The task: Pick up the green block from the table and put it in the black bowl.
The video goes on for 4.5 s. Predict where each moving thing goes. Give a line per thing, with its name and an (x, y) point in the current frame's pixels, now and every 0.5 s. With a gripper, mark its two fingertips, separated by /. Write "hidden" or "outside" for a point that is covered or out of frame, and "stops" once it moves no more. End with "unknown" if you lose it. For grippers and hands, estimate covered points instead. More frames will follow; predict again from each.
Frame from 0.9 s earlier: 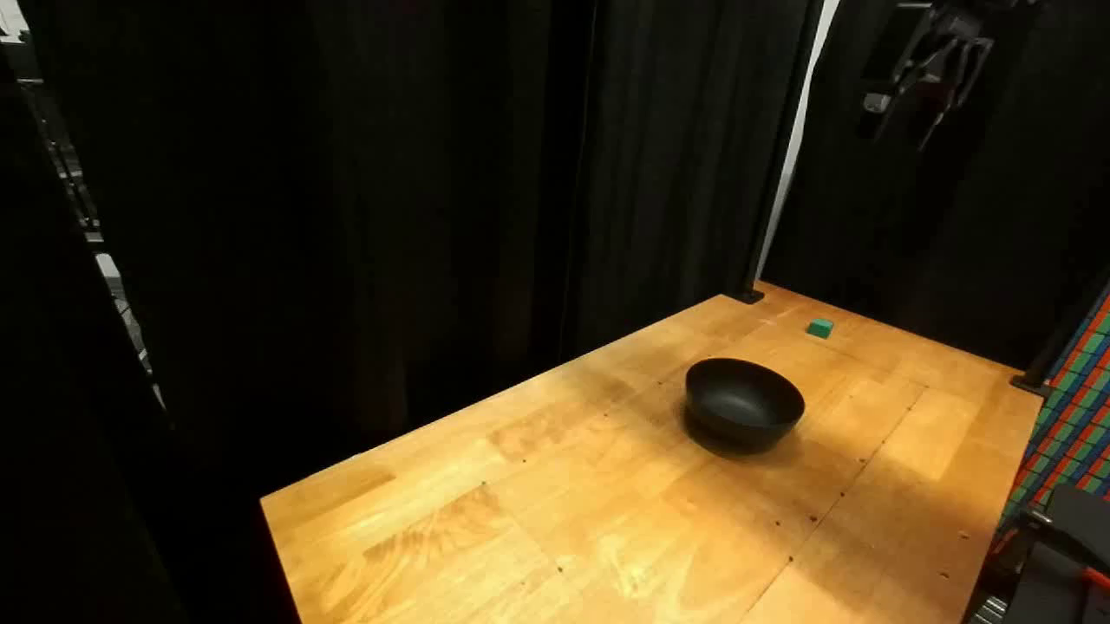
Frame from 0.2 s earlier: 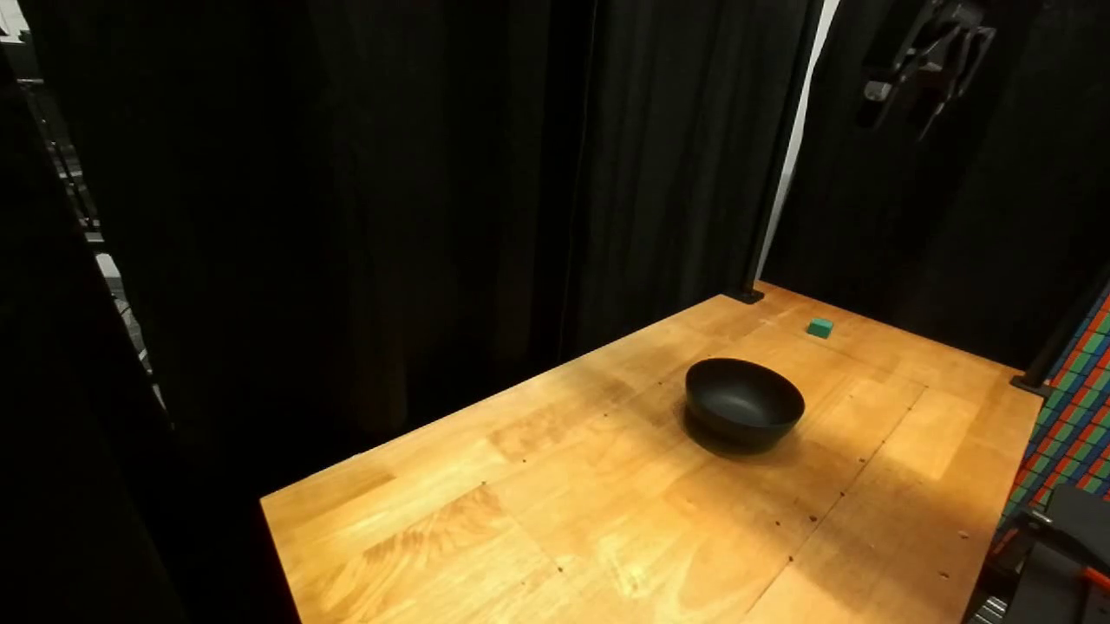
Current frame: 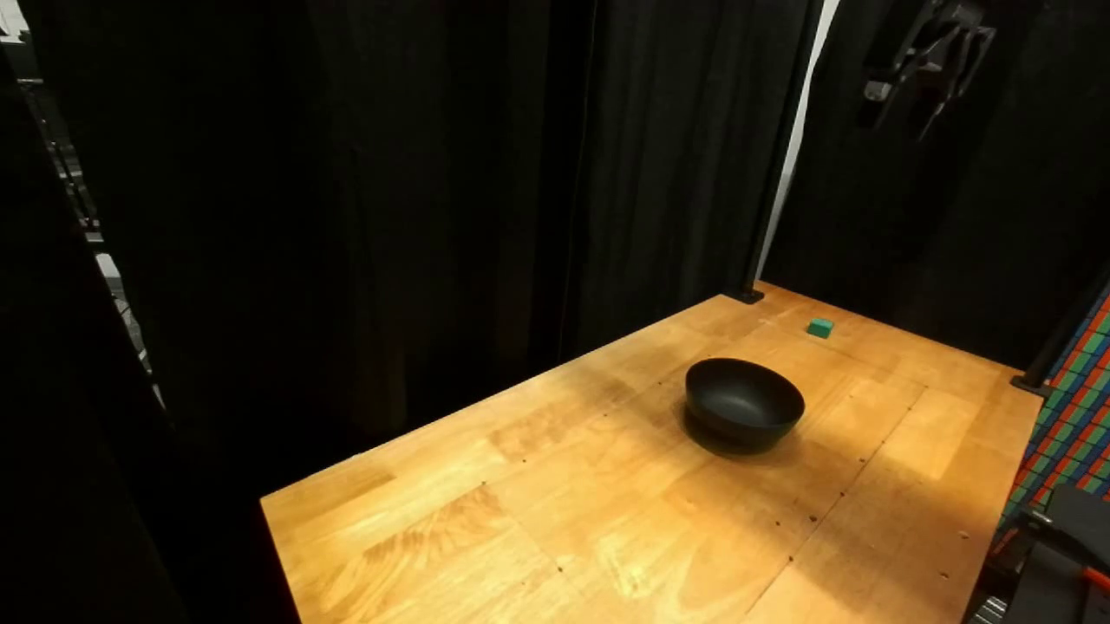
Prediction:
green block: (820, 328) (820, 328) (820, 328) (820, 328) (820, 328) (820, 328) (819, 327) (806, 318) (759, 258) (756, 246)
gripper: (908, 138)/(867, 130) (878, 170)/(831, 166) (844, 248)/(790, 245) (818, 294)/(769, 286) (839, 312)/(793, 303) (853, 326)/(808, 316) (836, 338)/(808, 331) (820, 330)/(800, 324) (768, 264)/(746, 256) (775, 263)/(746, 256)

